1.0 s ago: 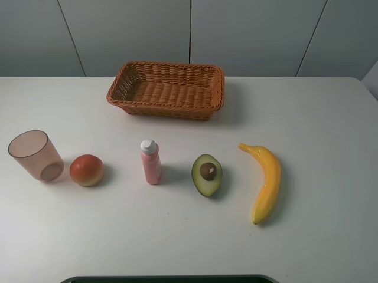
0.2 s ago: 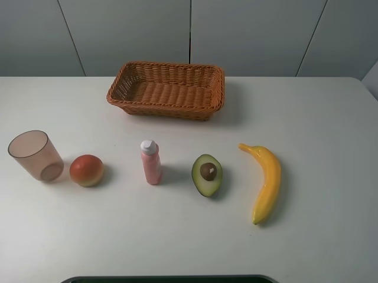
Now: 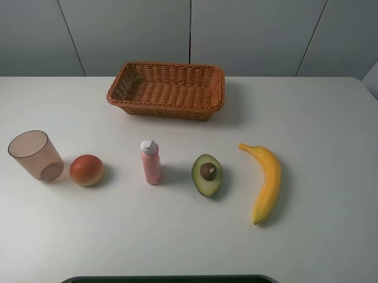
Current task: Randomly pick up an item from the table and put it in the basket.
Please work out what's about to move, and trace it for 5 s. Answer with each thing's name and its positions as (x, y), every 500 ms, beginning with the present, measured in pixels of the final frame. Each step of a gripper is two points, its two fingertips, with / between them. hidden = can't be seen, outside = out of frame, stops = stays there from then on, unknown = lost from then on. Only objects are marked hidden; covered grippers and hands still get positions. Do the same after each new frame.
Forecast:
yellow banana: (269, 180) (269, 180) (269, 180) (269, 180) (269, 180) (269, 180) (269, 176) (271, 122) (273, 69) (262, 22) (215, 30)
black robot gripper: outside outside outside outside (312, 139)/(363, 144) (243, 175)/(286, 176) (245, 185)/(286, 184) (248, 127)/(279, 132) (251, 68)/(272, 79) (238, 21)/(251, 30) (202, 33)/(210, 44)

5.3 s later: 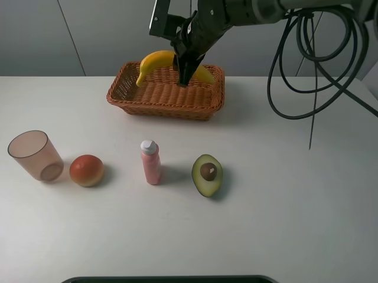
yellow banana: (174, 64) (170, 75) (174, 83) (176, 87) stops
black robot gripper: (177, 70)/(182, 86) (170, 80)/(175, 96) (166, 74)/(174, 85) (207, 31)/(214, 39) (314, 14)/(320, 23) outside outside outside outside outside outside

